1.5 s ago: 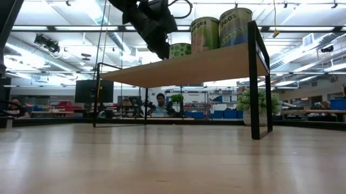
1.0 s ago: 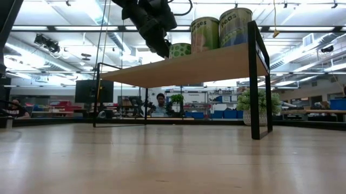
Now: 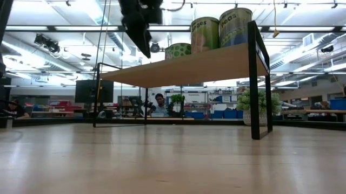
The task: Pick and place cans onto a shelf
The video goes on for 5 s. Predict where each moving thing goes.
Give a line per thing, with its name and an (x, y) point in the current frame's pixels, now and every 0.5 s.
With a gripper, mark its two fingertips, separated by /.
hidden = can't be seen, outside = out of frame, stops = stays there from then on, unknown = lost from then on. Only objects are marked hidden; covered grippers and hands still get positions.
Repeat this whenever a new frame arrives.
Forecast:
short teal can: hidden hidden hidden hidden hidden hidden hidden (17, 50) (101, 32) (138, 43) (152, 57)
robot's left gripper: (150, 58)/(147, 54) (107, 30)/(96, 11) outside outside outside outside outside outside (108, 44)/(105, 26) (138, 49)/(143, 40) (152, 64)/(158, 57)

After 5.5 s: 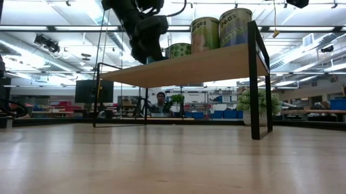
robot's left gripper: (157, 70)/(164, 63) (151, 60)/(157, 49) (144, 29)/(150, 10) (130, 20)/outside (113, 17)/outside (100, 10)/outside (100, 44)/(90, 11) (98, 57)/(90, 26) stops
robot's right gripper: outside outside outside/(271, 22) outside/(277, 25) outside/(276, 14) outside outside outside stops

